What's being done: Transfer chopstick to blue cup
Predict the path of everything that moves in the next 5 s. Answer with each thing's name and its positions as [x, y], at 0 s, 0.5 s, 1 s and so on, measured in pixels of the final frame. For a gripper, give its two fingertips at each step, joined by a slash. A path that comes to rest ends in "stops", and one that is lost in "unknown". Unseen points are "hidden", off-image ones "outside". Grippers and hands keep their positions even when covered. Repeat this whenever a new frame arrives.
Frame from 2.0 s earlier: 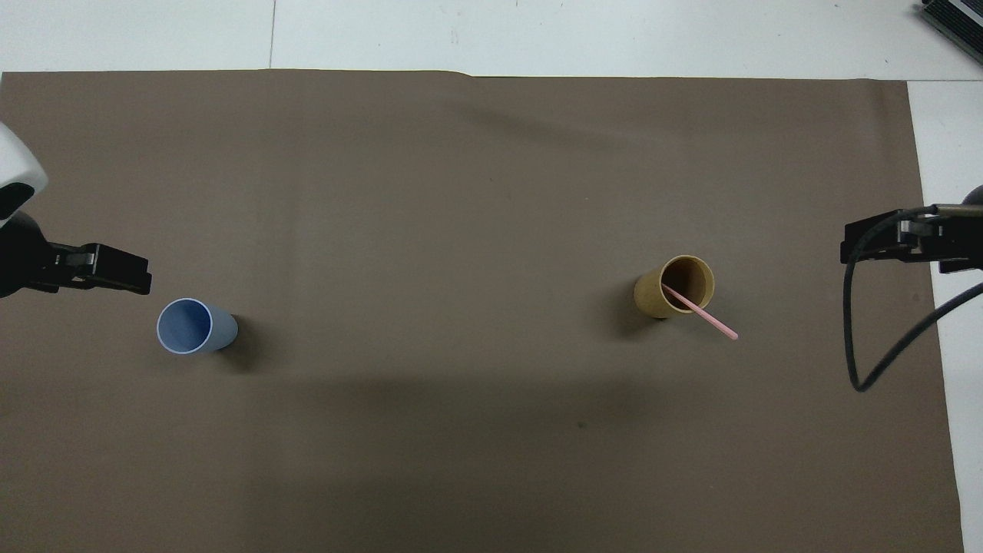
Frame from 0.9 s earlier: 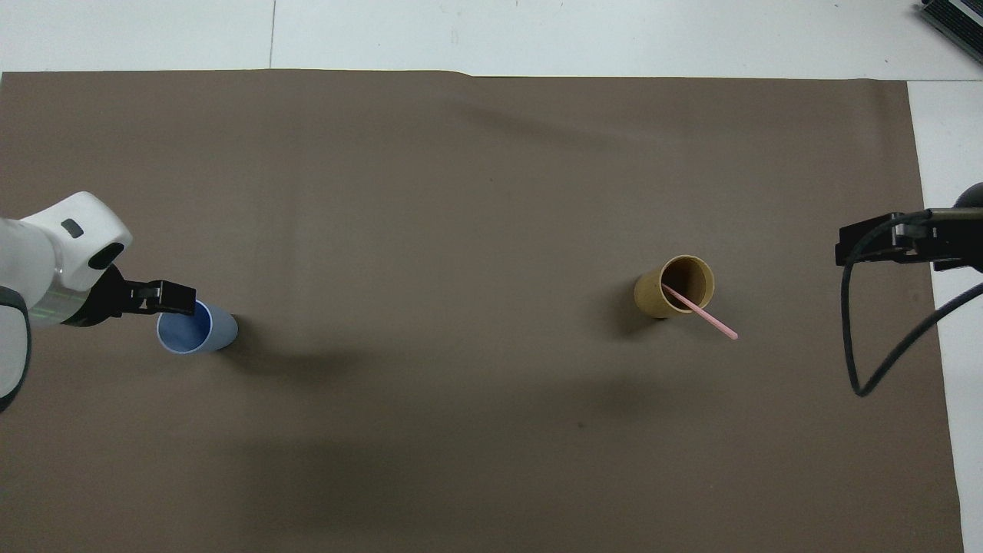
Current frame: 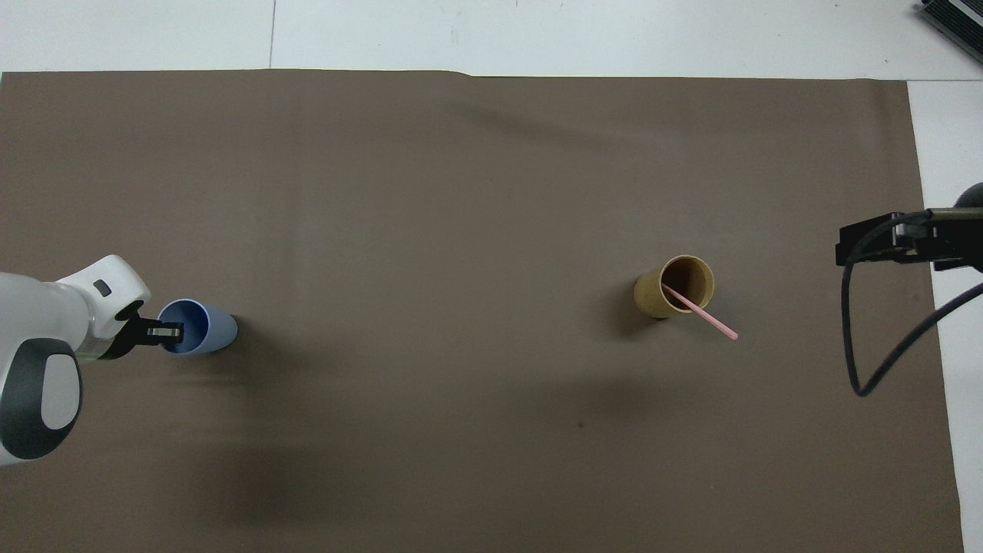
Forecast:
blue cup: [197, 327] [190, 327] [225, 310] [314, 313] [408, 318] [425, 313] stops
robot's left gripper: [181, 334]/[158, 334] [163, 326]/[159, 326] [172, 306]/[168, 306] [299, 318]/[296, 318] [397, 322]/[394, 322] [403, 317]/[400, 317] [422, 309]/[384, 318] [403, 296]/[333, 309] [242, 285]/[162, 283] [156, 291]/[68, 290] [136, 299]/[46, 300]
robot's right gripper: [935, 258]/[844, 253] [935, 258]/[844, 253] [935, 258]/[844, 253] [935, 258]/[844, 253] [935, 258]/[844, 253] [935, 258]/[844, 253] [935, 258]/[844, 253] [935, 258]/[844, 253] [934, 272]/[843, 267] [913, 260]/[825, 256] [825, 273]/[747, 275]

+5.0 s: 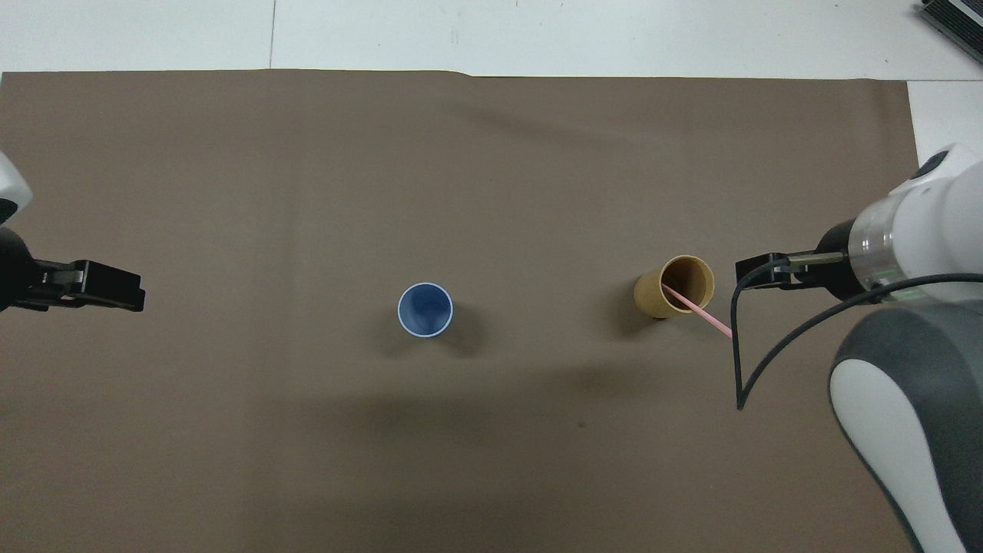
pink chopstick: [700, 312] [700, 312] [700, 312] [700, 312] [702, 306] [708, 278] [718, 283] [712, 313] [613, 345] hidden hidden
robot's right gripper: [819, 275]/[743, 277] [769, 305]/[705, 308] [742, 313]/[695, 317] [720, 320]/[706, 321] [715, 315]/[709, 315] [738, 298]/[732, 298] [762, 315]/[755, 314] [688, 350]/[681, 348] [560, 370]/[554, 365] [404, 356]/[399, 351] [386, 346]/[382, 341]

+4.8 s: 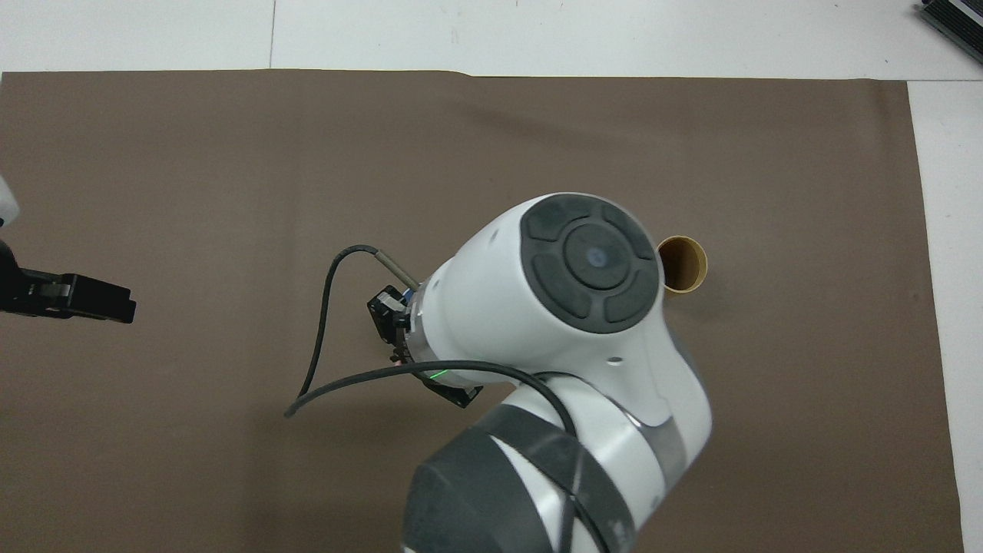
robot's right gripper: [391, 348]/[386, 344] [389, 342]/[385, 337] [413, 324]/[409, 319] [418, 320]/[413, 313] [436, 327]/[409, 288] [462, 323]/[411, 270] [590, 293]/[521, 252] [821, 297]/[739, 288] [886, 264]/[795, 268] [902, 251]/[810, 254] [907, 251]/[815, 253]

